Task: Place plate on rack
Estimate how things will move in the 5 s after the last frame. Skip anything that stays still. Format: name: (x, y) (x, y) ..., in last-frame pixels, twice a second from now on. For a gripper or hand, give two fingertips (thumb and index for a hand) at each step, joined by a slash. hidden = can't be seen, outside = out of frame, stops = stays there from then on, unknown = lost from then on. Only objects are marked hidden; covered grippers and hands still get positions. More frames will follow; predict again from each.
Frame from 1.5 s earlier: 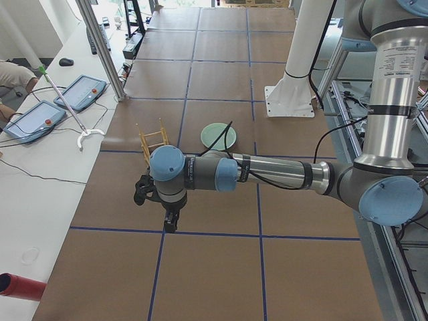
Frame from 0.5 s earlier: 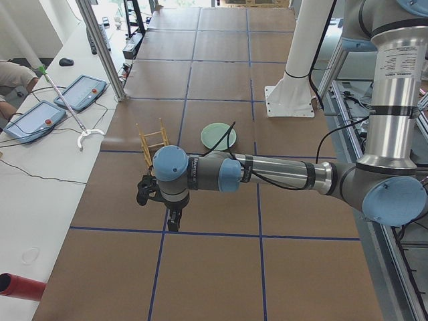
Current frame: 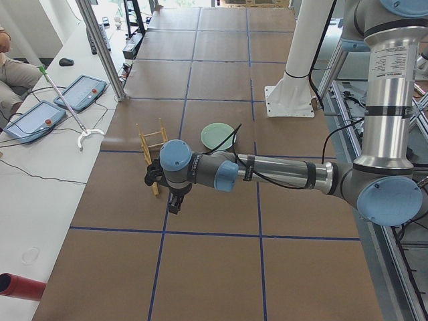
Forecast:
light green plate: (219, 136) (219, 136) (219, 136) (219, 136) (219, 136) (219, 136) (219, 136) (219, 136) (219, 136) (215, 133) (209, 126)
human hand on the left: outside outside outside (38, 72)/(41, 75) (36, 79)/(39, 81) stops
human hand on the right: outside outside outside (43, 64)/(47, 68) (52, 57)/(55, 60) (54, 55)/(57, 58) (51, 57)/(53, 60) (41, 45)/(43, 48) (23, 20)/(24, 17) (22, 21)/(23, 18) (34, 43)/(36, 45)
robot's left gripper: (178, 208)/(187, 187) (184, 178)/(188, 158) (198, 147)/(195, 130) (212, 132)/(206, 121) (217, 132)/(213, 122) (212, 129)/(209, 120) (210, 131)/(207, 122) (209, 130)/(208, 124) (211, 130)/(209, 124) (212, 128)/(212, 126) (210, 120)/(209, 120)

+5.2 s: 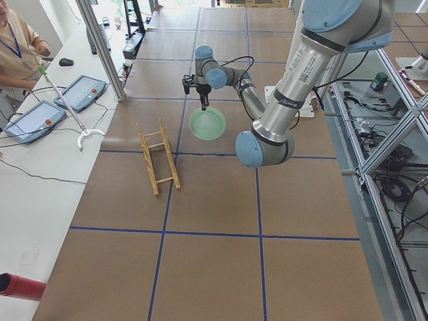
light green plate: (207, 123) (179, 104) (153, 88) (142, 99) (134, 108) (136, 113) (138, 115) (141, 115) (143, 117) (146, 119) (147, 121)
human hand on the right: (39, 51)/(41, 55) (46, 53)/(49, 56) (53, 55)/(56, 58) stops
robot's left gripper: (205, 113)/(205, 112) (177, 84)/(177, 83) (153, 68)/(153, 67) (141, 80)/(141, 79) (140, 88)/(141, 88) (143, 93)/(143, 93) (144, 95)/(144, 94) (146, 95)/(146, 94) (147, 99)/(147, 98) (150, 100)/(150, 100) (151, 103)/(151, 103)

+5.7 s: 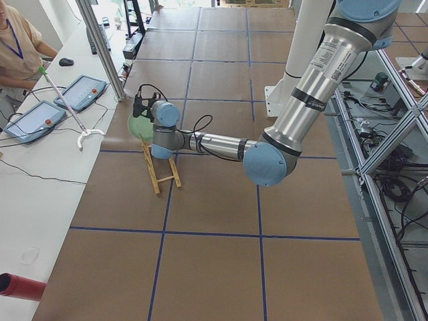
human hand on the left: (35, 82)/(38, 84) (35, 82)/(38, 84) (35, 82)/(38, 84) (35, 82)/(38, 84) (35, 82)/(38, 85) (35, 83)/(38, 86) (35, 84)/(37, 86) (31, 88)/(34, 91) (28, 92)/(31, 94) (31, 86)/(34, 88) (33, 80)/(37, 82)
robot's left gripper: (152, 107)/(152, 106) (152, 109)/(152, 104) (149, 108)/(152, 90) (143, 124)/(148, 103) (125, 165)/(133, 144) (120, 207)/(131, 184) (159, 241)/(168, 215) (178, 250)/(185, 224) (171, 243)/(181, 217) (169, 226)/(178, 202) (174, 229)/(180, 205)

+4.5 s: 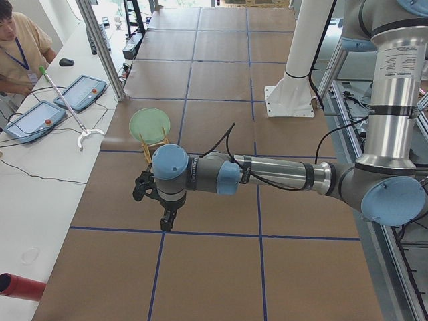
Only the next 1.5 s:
human hand on the left: (31, 86)/(34, 88) (33, 80)/(37, 82) (35, 74)/(39, 76) (37, 70)/(41, 72)

